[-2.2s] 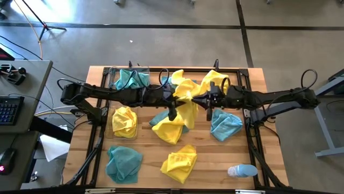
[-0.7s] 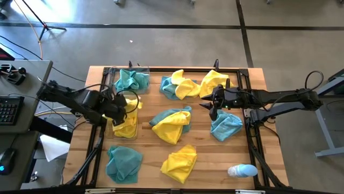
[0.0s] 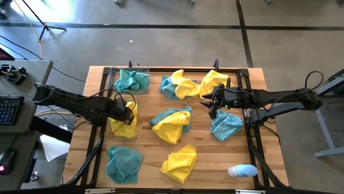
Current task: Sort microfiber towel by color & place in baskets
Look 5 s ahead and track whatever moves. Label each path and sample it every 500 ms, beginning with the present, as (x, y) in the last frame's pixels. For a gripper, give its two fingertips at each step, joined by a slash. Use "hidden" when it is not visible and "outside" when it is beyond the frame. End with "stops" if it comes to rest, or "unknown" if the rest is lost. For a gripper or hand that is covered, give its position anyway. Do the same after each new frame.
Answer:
robot's left gripper: (124, 115)/(124, 116) (124, 112)/(128, 114) (121, 103)/(126, 104) (121, 110)/(125, 110) (126, 112)/(129, 111) (121, 104)/(125, 103) (124, 100)/(128, 100) (136, 122)/(139, 122) (124, 148)/(129, 148) (115, 164)/(120, 165) (114, 167)/(118, 168)

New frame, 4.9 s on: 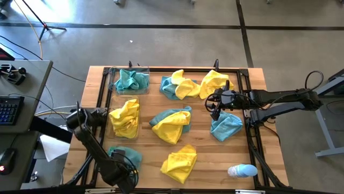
teal microfiber towel: (124, 164) (126, 163) (126, 162) (131, 137) (135, 111) (130, 82) (127, 71) (127, 68) (129, 75) (131, 80) (131, 81)
robot's left gripper: (113, 167)/(117, 167) (123, 165)/(124, 166) (120, 163)/(120, 163) (131, 148)/(131, 148) (132, 113)/(132, 113) (113, 61)/(113, 61) (109, 43)/(109, 43) (120, 45)/(120, 45) (116, 61)/(116, 61) (132, 79)/(132, 79) (133, 81)/(133, 81)
robot's right gripper: (205, 105)/(208, 100) (205, 105)/(208, 100) (205, 104)/(208, 100) (205, 104)/(208, 100) (205, 104)/(208, 100) (205, 101)/(208, 97) (206, 96)/(210, 92) stops

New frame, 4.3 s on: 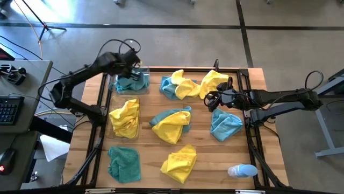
robot's left gripper: (127, 73)/(127, 73) (133, 80)/(133, 80) (134, 84)/(135, 84) (133, 83)/(136, 84) (132, 76)/(134, 75) (126, 77)/(128, 77) (129, 87)/(131, 87) (126, 76)/(128, 76) (127, 76)/(129, 76) (128, 77)/(130, 77) (129, 78)/(131, 78)
robot's right gripper: (206, 96)/(209, 93) (206, 96)/(209, 93) (206, 96)/(209, 93) (206, 96)/(210, 93) (207, 96)/(211, 94) (207, 96)/(211, 94) (207, 96)/(211, 94) (205, 96)/(209, 94) (191, 93)/(195, 91) (205, 89)/(210, 88) (211, 93)/(215, 92)

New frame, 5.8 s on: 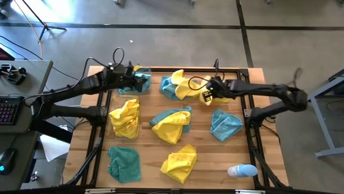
yellow microfiber towel: (213, 91) (210, 99) (198, 111) (199, 117) (200, 123) (200, 129) (186, 122) (153, 118) (128, 114) (116, 110) (119, 109)
robot's left gripper: (146, 79)/(147, 80) (172, 89)/(173, 91) (195, 102)/(195, 106) (200, 109)/(201, 113) (201, 110)/(203, 118) (197, 117)/(199, 122) (187, 115)/(187, 115) (151, 111)/(151, 111) (121, 99)/(121, 99) (110, 103)/(110, 103) (111, 102)/(111, 102)
robot's right gripper: (212, 92)/(212, 92) (209, 98)/(209, 98) (201, 111)/(201, 111) (202, 112)/(202, 112) (199, 112)/(199, 112) (198, 111)/(198, 111) (201, 118)/(202, 115) (203, 119)/(204, 114) stops

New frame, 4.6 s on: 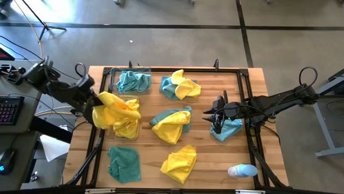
yellow microfiber towel: (113, 109) (121, 109) (124, 115) (122, 119) (120, 122) (118, 124) stops
robot's left gripper: (108, 102)/(108, 102) (112, 109)/(112, 109) (128, 117)/(128, 117) (124, 122)/(124, 122) (123, 125)/(123, 125) (122, 124)/(123, 126) (117, 119)/(118, 123) (128, 116)/(128, 119) (123, 118)/(123, 121) stops
robot's right gripper: (203, 118)/(204, 113) (203, 117)/(204, 112) (202, 116)/(203, 112) (202, 115)/(203, 110) (200, 112)/(202, 109) (194, 116)/(197, 114) stops

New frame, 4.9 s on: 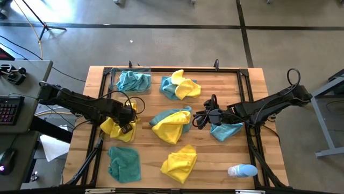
light blue microfiber towel: (225, 124) (225, 124) (225, 124) (225, 124) (225, 124) (225, 124) (213, 122) (207, 117) (202, 120) (198, 124) (194, 124)
robot's left gripper: (124, 122)/(125, 123) (123, 117)/(125, 119) (128, 114)/(129, 116) (143, 116)/(144, 118) (160, 120)/(160, 123) (169, 121)/(170, 123) (172, 117)/(173, 118) (180, 111)/(181, 114) (203, 112)/(204, 122) stops
robot's right gripper: (193, 116)/(196, 114) (194, 116)/(196, 114) (194, 115)/(197, 113) (201, 116)/(205, 115) (218, 123)/(222, 122) (219, 131)/(222, 128) (213, 124)/(213, 124) (211, 117)/(211, 117) (207, 121)/(207, 121) (205, 124)/(205, 124) (201, 117)/(201, 117)

